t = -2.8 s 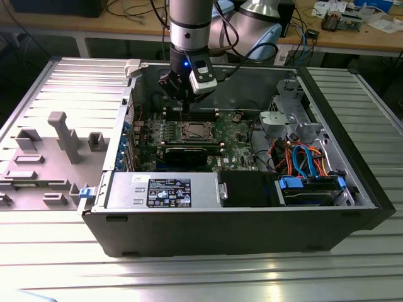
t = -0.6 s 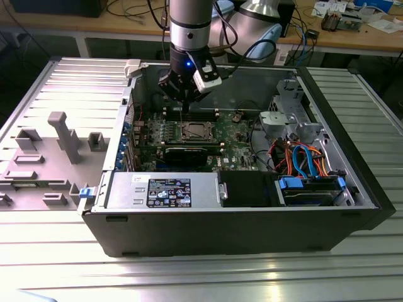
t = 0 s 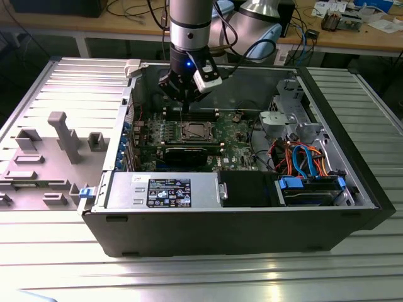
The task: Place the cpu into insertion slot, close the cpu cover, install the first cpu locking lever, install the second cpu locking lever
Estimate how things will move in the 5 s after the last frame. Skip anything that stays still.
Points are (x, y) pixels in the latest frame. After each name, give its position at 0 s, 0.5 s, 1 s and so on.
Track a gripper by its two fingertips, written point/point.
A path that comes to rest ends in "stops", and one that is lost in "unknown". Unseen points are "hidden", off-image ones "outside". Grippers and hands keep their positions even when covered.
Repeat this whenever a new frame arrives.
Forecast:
gripper: (186, 112)/(185, 112) (185, 112)/(185, 112) (185, 112)/(185, 112) (183, 112)/(183, 112) (183, 112)/(183, 112) (183, 112)/(183, 112) (181, 112)/(181, 112) (177, 112)/(176, 112) stops

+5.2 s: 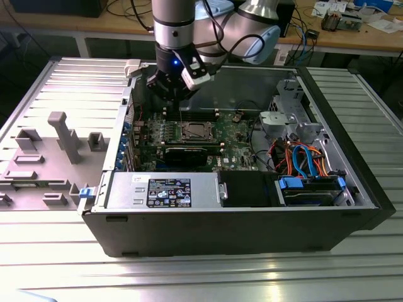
gripper: (176, 111)/(175, 111) (176, 110)/(175, 110) (175, 108)/(175, 109) (176, 108)/(175, 108) (178, 108)/(178, 108) (182, 109)/(182, 109) (184, 110)/(184, 110) (178, 110)/(177, 110) (174, 110)/(174, 110) (174, 108)/(174, 108) (180, 108)/(180, 108)

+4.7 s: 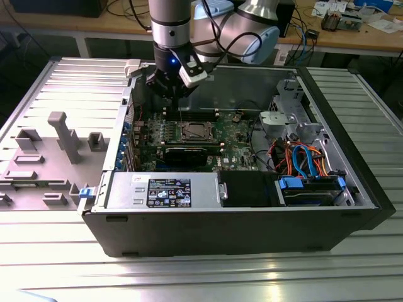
metal CPU locking lever: (181, 111) (189, 114) (193, 116) stops
gripper: (175, 108)/(175, 108) (183, 108)/(183, 108) (184, 109)/(184, 109) (185, 112)/(185, 112) (187, 113)/(187, 113) stops

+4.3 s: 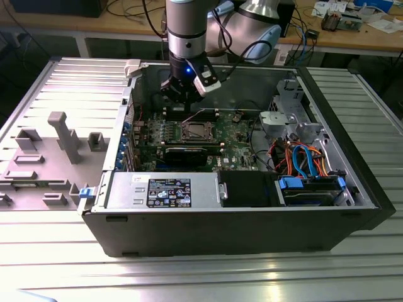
gripper: (187, 112)/(187, 112) (188, 112)/(188, 112) (190, 113)/(190, 113) (191, 113)/(191, 113) (192, 113)/(192, 113) (193, 114)/(192, 114) (194, 113)/(194, 113) (197, 114)/(197, 114) (199, 116)/(198, 116) (200, 117)/(200, 117) (202, 119)/(202, 119)

